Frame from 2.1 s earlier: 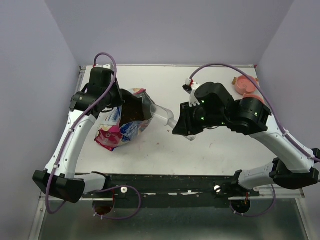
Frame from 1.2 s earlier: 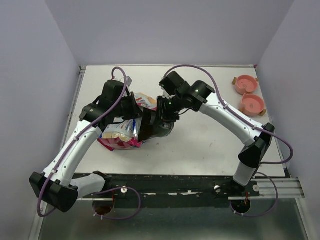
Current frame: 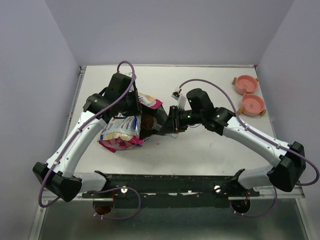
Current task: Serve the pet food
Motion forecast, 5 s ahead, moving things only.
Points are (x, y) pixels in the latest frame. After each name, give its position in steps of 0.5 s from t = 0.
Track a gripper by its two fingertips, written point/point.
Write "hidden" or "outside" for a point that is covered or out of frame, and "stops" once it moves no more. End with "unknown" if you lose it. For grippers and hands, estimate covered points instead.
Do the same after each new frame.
clear plastic scoop: (155, 125) (159, 121) (160, 124) (159, 122) (160, 123) (160, 123) (170, 100) (193, 74) (218, 71) (240, 76) (246, 83)
robot's left gripper: (143, 112)/(143, 112) (143, 111)/(143, 111) (143, 110)/(143, 110) (142, 110)/(142, 110) (139, 109)/(139, 109) (133, 107)/(133, 107) (126, 103)/(126, 103) stops
robot's right gripper: (160, 132)/(162, 132) (165, 127)/(167, 128) (170, 131)/(171, 133) (169, 128)/(169, 130) (169, 130)/(169, 131) (171, 131)/(171, 132) (181, 115)/(181, 116) (197, 80)/(197, 82) (221, 76)/(220, 79) (240, 82)/(239, 84) (245, 88)/(244, 91)

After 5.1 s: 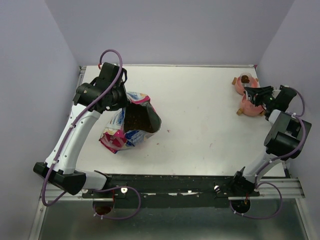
colorful pet food bag: (130, 122) (130, 122) (130, 122) (130, 122) (130, 122) (130, 122) (130, 122) (130, 122) (132, 122) (138, 122) (143, 122)
clear plastic scoop: (246, 85) (249, 87) (252, 89) (251, 88) (248, 87) (246, 87) (248, 86) (247, 85) (235, 87) (200, 103) (165, 119)
robot's left gripper: (127, 104)/(127, 104) (127, 103)/(127, 103) (127, 103)/(127, 103) (127, 103)/(127, 103) (127, 103)/(127, 103) (127, 103)/(127, 103) (127, 103)/(127, 103) (127, 104)/(127, 104) (131, 106)/(131, 106) (143, 105)/(143, 105) (153, 108)/(153, 108)
robot's right gripper: (245, 89)/(245, 92) (247, 90)/(247, 93) (250, 92)/(251, 95) (251, 91)/(253, 94) (245, 91)/(249, 92) (248, 92)/(251, 93) (248, 89)/(252, 90) (251, 89)/(254, 91) (223, 87)/(225, 89) (191, 111)/(192, 112) (171, 124)/(174, 125)

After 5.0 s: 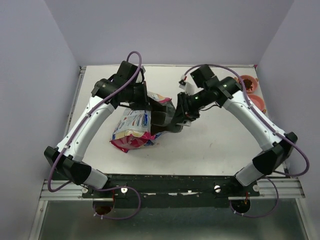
robot's left gripper: (153, 108)/(153, 108) (157, 111)/(157, 111) (153, 111)/(153, 111) (144, 106)/(144, 106) (144, 106)/(144, 106) (144, 106)/(144, 106) (144, 106)/(144, 106) (143, 106)/(143, 106) (143, 106)/(143, 106) (142, 105)/(142, 105) (141, 105)/(141, 105)
robot's right gripper: (172, 124)/(175, 125) (162, 127)/(165, 126) (152, 130)/(154, 130) (173, 125)/(174, 126) (170, 120)/(171, 121) (171, 126)/(173, 127) (174, 125)/(175, 126) (174, 127)/(175, 129) (176, 129)/(175, 131) (176, 129)/(175, 130) (179, 131)/(179, 132)

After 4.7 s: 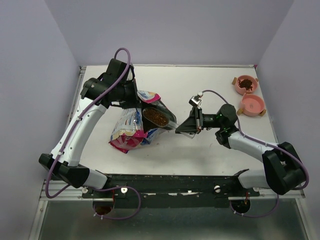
clear plastic scoop: (165, 121) (168, 120) (178, 105) (200, 87) (230, 85) (249, 94) (252, 101) (253, 108) (257, 110) stops
robot's left gripper: (142, 105)/(142, 105) (138, 104)/(138, 104) (134, 105)/(134, 105) (134, 105)/(134, 105) (135, 105)/(135, 105) stops
robot's right gripper: (176, 129)/(176, 131) (180, 131)/(180, 131) (185, 115)/(184, 116) (206, 93)/(205, 95) (228, 94)/(227, 96) (251, 100)/(249, 102) (250, 108)/(249, 110) (251, 112)/(250, 115) (255, 113)/(254, 116) (256, 113)/(256, 116) (255, 111)/(257, 114)

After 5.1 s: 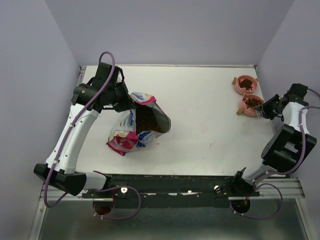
clear plastic scoop: (257, 107) (252, 108) (252, 107) (252, 106) (251, 106) (251, 102) (228, 91) (191, 93) (173, 116) hidden hidden
robot's left gripper: (136, 106)/(136, 106) (136, 106)/(136, 106) (136, 106)/(136, 106) (136, 106)/(136, 106) (136, 106)/(136, 106) (136, 105)/(136, 105) (138, 106)/(138, 106) (141, 108)/(141, 108) (142, 109)/(142, 109) (148, 110)/(148, 110) (148, 110)/(148, 110)
robot's right gripper: (255, 111)/(257, 114) (252, 111)/(255, 113) (253, 110)/(257, 111) (254, 108)/(257, 109) (252, 108)/(256, 110) (251, 107)/(254, 109) (236, 90)/(239, 92) (186, 107)/(188, 108) (180, 133)/(182, 134) (154, 129)/(158, 128) (161, 132)/(164, 131)

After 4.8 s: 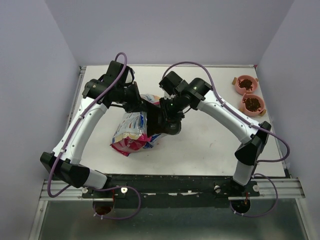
clear plastic scoop: hidden hidden hidden (158, 127) (160, 119) (162, 122) (163, 122) (162, 125) (165, 124) (167, 124) (169, 124)
robot's right gripper: (163, 126)/(167, 126) (151, 134)/(155, 133) (142, 135)/(144, 135) (164, 134)/(165, 135) (165, 126)/(167, 127) (169, 129)/(171, 130) (170, 130)/(171, 130) (169, 131)/(171, 132) (173, 131)/(174, 132) (176, 132)/(176, 133) (178, 133)/(178, 134)

